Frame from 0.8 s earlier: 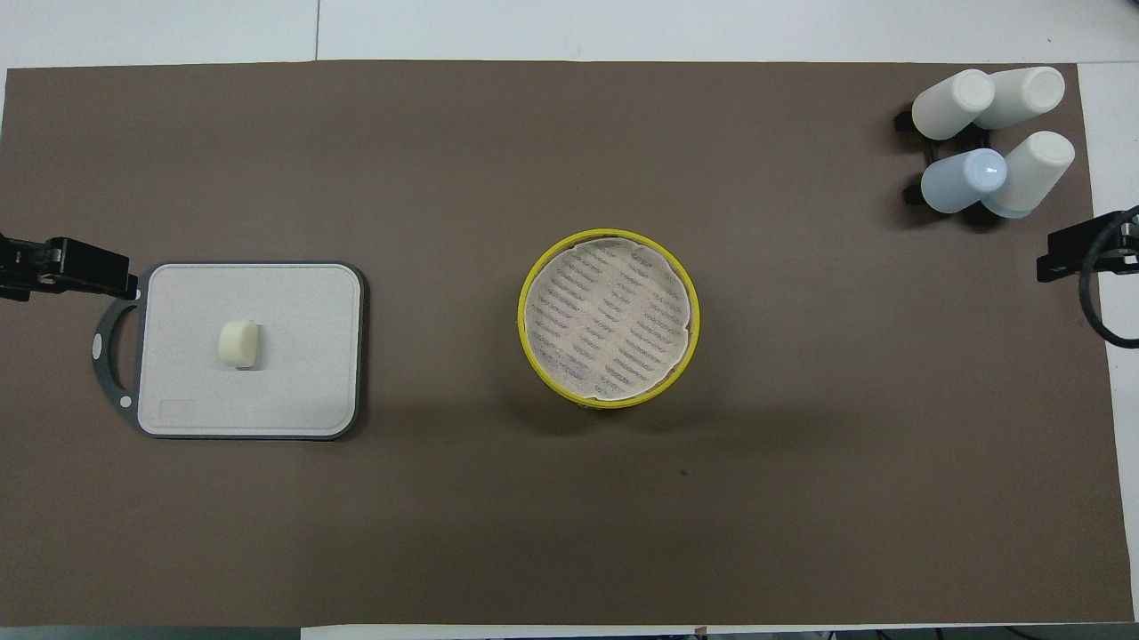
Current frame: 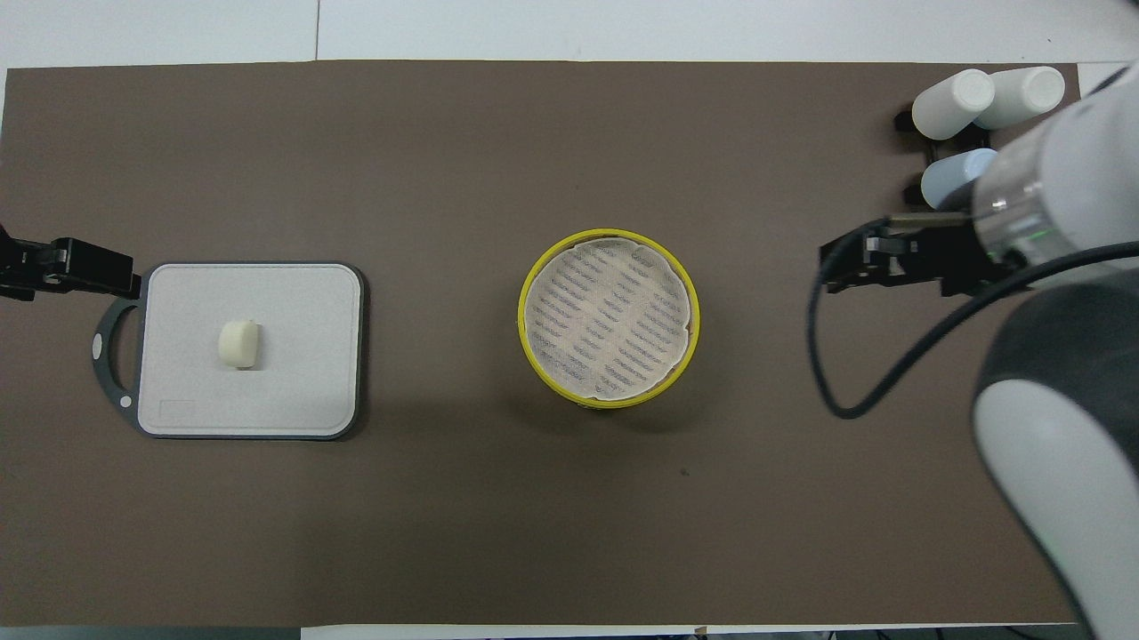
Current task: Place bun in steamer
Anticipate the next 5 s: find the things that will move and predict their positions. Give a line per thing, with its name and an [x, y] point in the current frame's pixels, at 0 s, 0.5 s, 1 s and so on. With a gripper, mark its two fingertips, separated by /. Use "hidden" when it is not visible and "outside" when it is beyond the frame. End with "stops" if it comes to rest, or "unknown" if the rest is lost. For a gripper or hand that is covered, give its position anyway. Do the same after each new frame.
small white bun: [239, 343] [239, 343] [237, 344] [236, 345] [232, 342] [220, 324] [214, 302] [220, 299] hidden hidden hidden
yellow-rimmed woven steamer lid: [609, 316] [609, 316] [609, 316] [609, 316] [609, 316] [609, 316] [611, 316] [640, 303] [780, 252] [902, 230] [906, 247]
robot's left gripper: [129, 286]/[28, 288] [196, 323]/[121, 328] [254, 330]/[189, 333] [258, 336]/[200, 338] [239, 337]/[231, 337] [221, 310]/[210, 311] [228, 283]/[214, 285] [229, 283]/[215, 286] [386, 283]/[372, 288] [587, 324]/[574, 328] [613, 319]/[581, 332]
robot's right gripper: [937, 283]/[832, 280] [566, 313]/[478, 307] [542, 353]/[467, 352] [554, 359]/[483, 365] [554, 347]/[495, 357] [543, 346]/[511, 352] [531, 341]/[523, 343] [545, 326]/[538, 327] [721, 257]/[714, 259] [839, 269]/[831, 272] [826, 283]/[818, 286]

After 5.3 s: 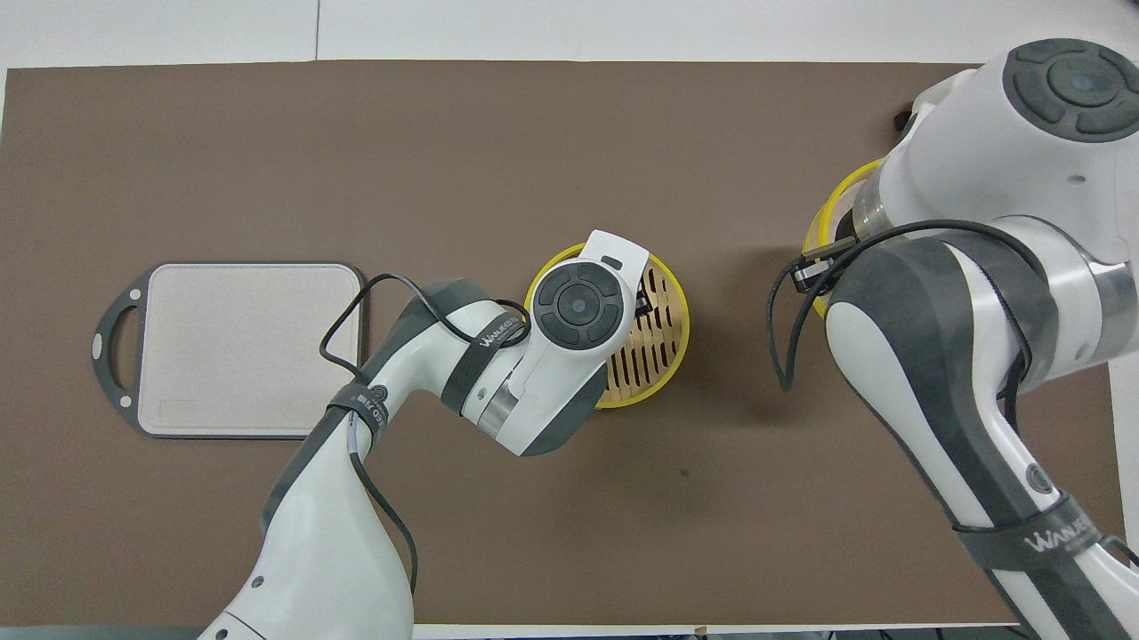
yellow-rimmed woven steamer lid: [902, 251] [802, 254] [620, 302] [607, 311] stops
robot's left gripper: [622, 311]/[566, 333] [466, 264]/[392, 300] [228, 268]/[139, 292] [178, 292]/[84, 302] [143, 305]/[42, 313] [147, 296]/[48, 304] [148, 285]/[49, 293] stops
robot's right gripper: [825, 283]/[818, 286] [718, 284]/[710, 286] [520, 312]/[513, 313] [522, 323]/[515, 324] [527, 330]/[520, 331] [551, 317]/[499, 321] [775, 250]/[685, 245] [960, 304]/[857, 304] [995, 304]/[893, 303] [1025, 287]/[922, 283] [1083, 276]/[981, 269]

